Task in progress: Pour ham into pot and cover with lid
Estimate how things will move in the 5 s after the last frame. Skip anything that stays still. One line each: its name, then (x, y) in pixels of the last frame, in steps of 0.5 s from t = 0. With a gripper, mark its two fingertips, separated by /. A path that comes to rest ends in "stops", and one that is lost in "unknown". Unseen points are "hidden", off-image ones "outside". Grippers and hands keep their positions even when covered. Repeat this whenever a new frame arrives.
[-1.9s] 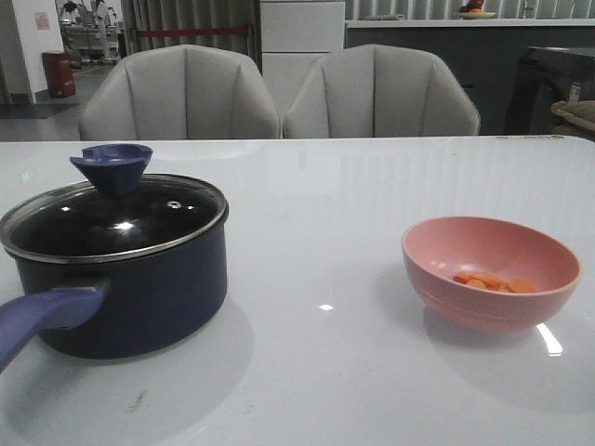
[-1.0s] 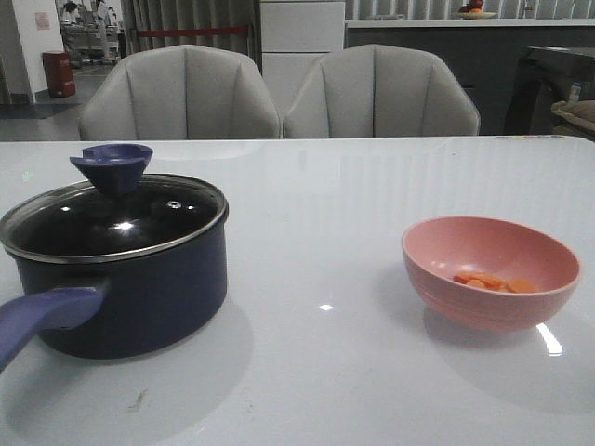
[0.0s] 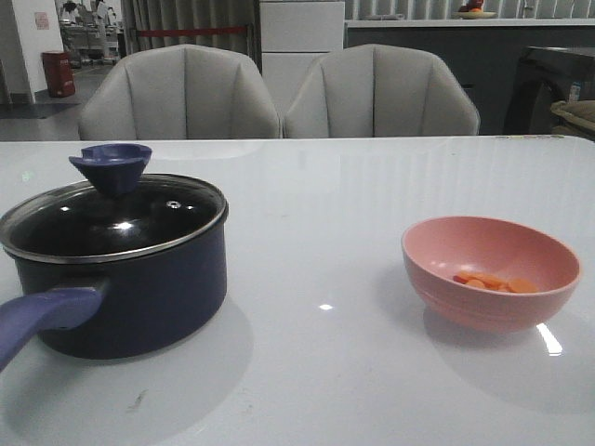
glass lid with blue knob: (113, 210) (113, 210) (113, 210) (113, 210) (113, 210) (113, 210) (113, 210) (120, 190) (127, 168) (132, 154) hidden
robot's left gripper: outside outside outside outside (49, 65)/(129, 49) (96, 138)/(176, 128) (102, 168)/(180, 161) (117, 165)/(169, 160) (129, 126)/(179, 120) (85, 83)/(135, 78) outside

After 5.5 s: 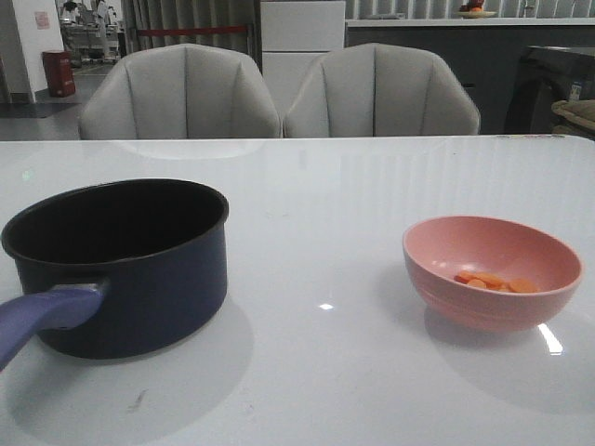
pink bowl: (492, 272) (492, 272) (492, 272) (492, 272) (492, 272) (492, 272) (492, 272) (492, 272) (492, 272) (484, 257) (413, 150)
orange ham slices: (495, 284) (495, 284) (495, 284) (495, 284) (495, 284) (495, 284) (495, 284) (495, 284) (495, 284) (486, 270) (412, 171)
robot's right gripper: outside outside outside outside outside outside outside outside (559, 225)/outside (543, 276)/(566, 278) (448, 120)/(467, 120)

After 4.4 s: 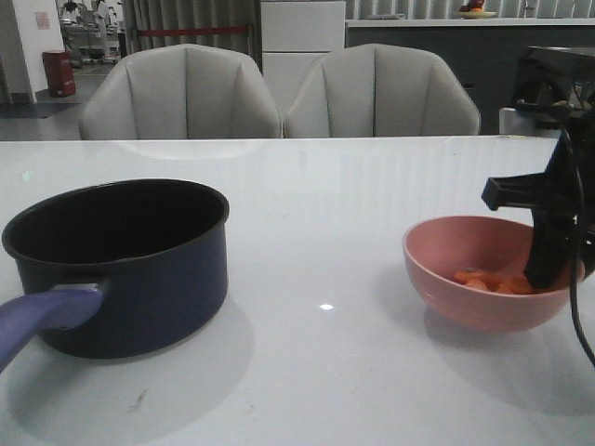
pink bowl: (492, 272) (430, 155) (294, 117) (157, 79) (112, 54) (129, 39) (182, 60) (294, 141) (406, 222) (478, 273) (481, 275)
orange ham slices: (495, 284) (428, 173) (300, 152) (173, 130) hidden hidden hidden hidden hidden hidden hidden
robot's right gripper: (548, 284)/(575, 285) (477, 150)/(496, 151) (271, 41)/(291, 38) (162, 25)/(179, 12) outside outside outside (404, 78)/(420, 79) (529, 214)/(549, 212) (504, 260)/(547, 256) (530, 86)/(584, 84)

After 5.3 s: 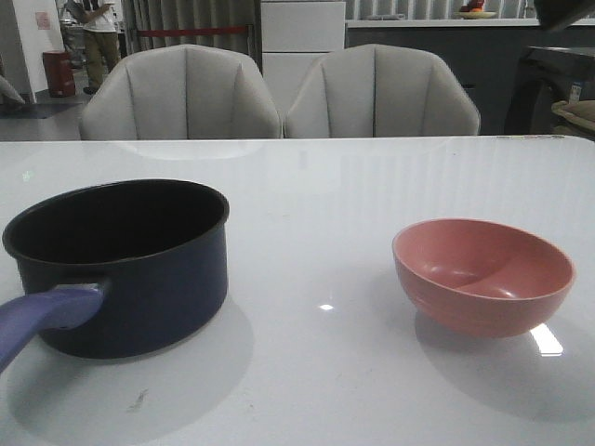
robot's right gripper: (565, 4)/outside outside outside stops

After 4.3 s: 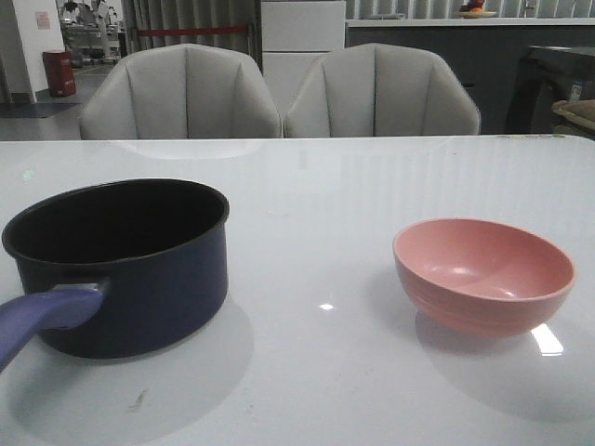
glass lid with blue knob: hidden hidden (48, 143) (63, 158) (89, 183) (113, 208) stops
robot's left gripper: outside outside outside (103, 120)/(145, 120) (117, 139)/(158, 139) (111, 149)/(162, 149) (101, 105)/(158, 103) outside outside stops

